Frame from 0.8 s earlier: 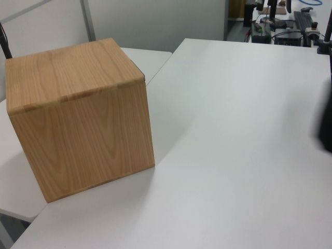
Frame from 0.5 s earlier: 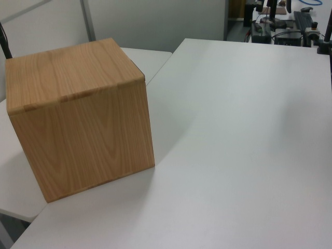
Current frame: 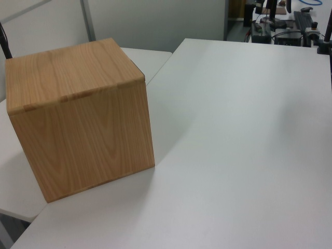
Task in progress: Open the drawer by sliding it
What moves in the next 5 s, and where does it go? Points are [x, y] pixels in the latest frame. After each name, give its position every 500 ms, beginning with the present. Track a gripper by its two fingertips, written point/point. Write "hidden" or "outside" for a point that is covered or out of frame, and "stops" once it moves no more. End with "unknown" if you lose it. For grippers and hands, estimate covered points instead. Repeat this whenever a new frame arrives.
wooden drawer: [101, 89] [101, 89] [101, 89] [101, 89] [101, 89] [101, 89] [101, 89] [101, 89] [103, 88] [131, 81] [153, 76]
gripper: [268, 9]/[258, 14] [265, 16]/[254, 17] [250, 30]/[235, 26] [211, 43]/[192, 35] [183, 54]/[163, 43] [159, 66]/[140, 54] [150, 79]/[131, 68] [136, 81]/[130, 78] [134, 78]/[132, 77] [164, 70]/[163, 70] [186, 67]/[184, 66]

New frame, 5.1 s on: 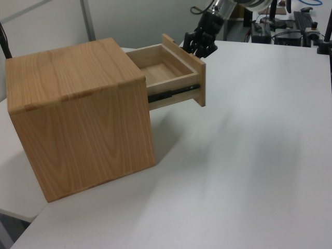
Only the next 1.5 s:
wooden drawer: [156, 76] [161, 75] stops
gripper: [189, 67]/[188, 66] [204, 63]/[197, 60] [226, 49]/[209, 46] [258, 32]/[246, 38]

